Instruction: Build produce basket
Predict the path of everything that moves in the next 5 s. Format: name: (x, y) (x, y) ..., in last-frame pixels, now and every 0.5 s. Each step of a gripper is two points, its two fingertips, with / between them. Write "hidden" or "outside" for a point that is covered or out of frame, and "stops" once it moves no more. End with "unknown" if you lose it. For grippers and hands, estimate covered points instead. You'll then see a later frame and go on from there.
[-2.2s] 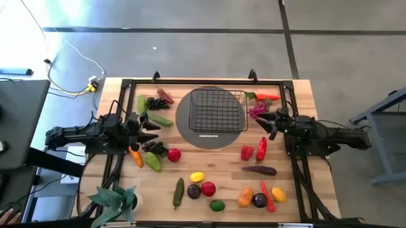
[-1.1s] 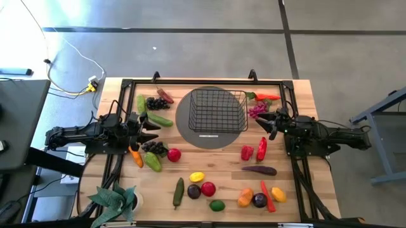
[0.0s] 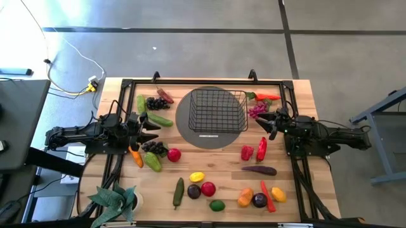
robot's left gripper: (161, 129)/(159, 136) (161, 127)/(160, 133) (160, 123)/(158, 126) (160, 122)/(158, 125) stops
robot's right gripper: (255, 119)/(257, 115) (255, 119)/(257, 115) (256, 118)/(257, 114) (257, 117)/(258, 113) (264, 127)/(265, 122) (266, 141)/(269, 136) (267, 158)/(270, 151) (267, 168)/(270, 159) (262, 173)/(266, 164) (262, 174)/(266, 165) (262, 173)/(263, 170)

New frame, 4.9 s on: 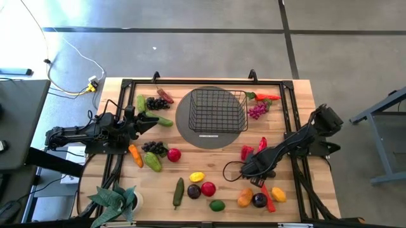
long purple eggplant: (259, 170) (255, 168) (240, 158) (226, 137) (222, 111) (224, 107) (213, 108) (209, 108) stops
robot's left gripper: (159, 119)/(158, 123) (157, 117)/(155, 121) (155, 112)/(155, 119) (155, 108)/(157, 116) (153, 104)/(157, 111) (155, 110)/(162, 110) (155, 111)/(162, 111) (160, 111)/(164, 118) (164, 114)/(163, 122) (162, 117)/(160, 125) (162, 118)/(160, 126)
robot's right gripper: (262, 173)/(263, 169) (257, 176)/(259, 172) (238, 164)/(240, 161) (222, 138)/(224, 136) (220, 111)/(222, 109) (222, 107)/(224, 103) stops

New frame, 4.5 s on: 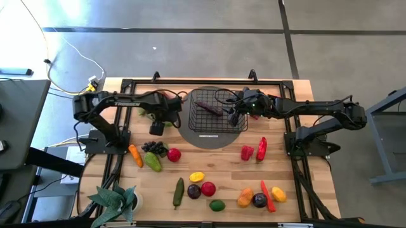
green cucumber: (159, 119) (157, 120) (156, 120) (155, 120) hidden (194, 102) (209, 109) (222, 123) (219, 121) stops
robot's left gripper: (162, 117)/(160, 125) (162, 118)/(160, 126) (160, 123)/(159, 126) (165, 115)/(165, 119) (181, 96)/(183, 101) (202, 99)/(204, 104) (209, 104)/(211, 111) (209, 99)/(212, 109) (209, 100)/(211, 112) (208, 108)/(209, 121) (207, 109)/(209, 122)
robot's right gripper: (222, 108)/(225, 101) (222, 107)/(226, 101) (222, 108)/(226, 101) (228, 115)/(232, 109) (231, 131)/(235, 126) (235, 147)/(239, 142) (245, 166)/(249, 162) (258, 180)/(262, 176) (275, 191)/(281, 187) (282, 198)/(289, 193) (280, 200)/(287, 192)

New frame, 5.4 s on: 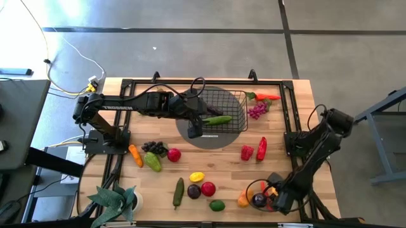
yellow mango: (275, 193) (275, 185) (274, 176) (257, 161) (239, 144) (233, 133) (228, 122) (229, 124) stops
robot's left gripper: (207, 109)/(209, 121) (205, 110)/(206, 122) (198, 114)/(199, 126) (193, 118)/(193, 130) (189, 124)/(192, 136) (180, 133)/(184, 144) (170, 143)/(175, 153) (157, 140)/(162, 151) (151, 136)/(155, 146) (151, 137)/(155, 147) (155, 140)/(157, 150)
robot's right gripper: (276, 200)/(284, 193) (278, 199)/(283, 194) (272, 183)/(278, 181) (251, 165)/(256, 162) (230, 145)/(234, 141) (223, 122)/(227, 117) (224, 113)/(229, 106) stops

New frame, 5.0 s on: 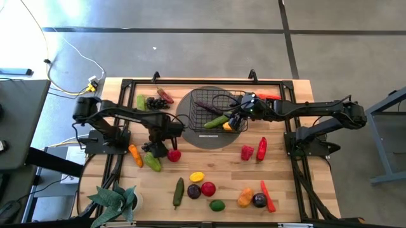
black grape bunch: (155, 148) (155, 148) (158, 141) (161, 133) (167, 127) (184, 115) (199, 104) (205, 101) (209, 106) (211, 118) (211, 119)
robot's left gripper: (155, 140)/(157, 150) (158, 142)/(159, 149) (160, 140)/(160, 140) (161, 133)/(161, 134) (166, 127)/(166, 127) (183, 113)/(183, 114) (195, 102)/(195, 102) (203, 99)/(203, 99) (204, 95)/(205, 98) (205, 91)/(208, 96) (204, 89)/(207, 94)
robot's right gripper: (224, 114)/(229, 106) (224, 114)/(229, 106) (224, 112)/(229, 105) (223, 108)/(229, 100) (224, 110)/(230, 103) (224, 113)/(231, 107) (227, 125)/(234, 122) (243, 117)/(252, 115) (252, 108)/(261, 105) (255, 109)/(263, 103) (259, 107)/(264, 99)

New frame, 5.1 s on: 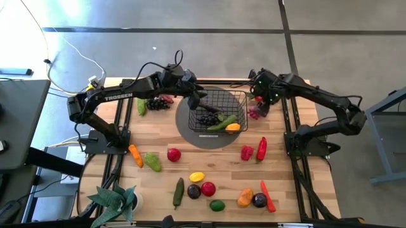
magenta grape bunch: (259, 110) (259, 110) (259, 110) (259, 110) (259, 110) (260, 110) (261, 110) (253, 106) (245, 102) (238, 99) (234, 105)
robot's left gripper: (203, 89)/(206, 94) (202, 88)/(205, 94) (197, 79)/(200, 86) (195, 78)/(198, 85) (194, 77)/(198, 84) (193, 76)/(197, 82) (193, 74)/(196, 81) (189, 72)/(193, 78) (187, 71)/(191, 77) (185, 74)/(190, 80) (185, 74)/(190, 80)
robot's right gripper: (259, 108)/(263, 100) (260, 111)/(261, 102) (259, 114)/(259, 106) (258, 115)/(258, 107) (260, 114)/(260, 109) (262, 114)/(262, 114) (265, 109)/(265, 109) (267, 99)/(267, 99) (254, 82)/(254, 82) (240, 94)/(241, 94) (243, 91)/(248, 88)

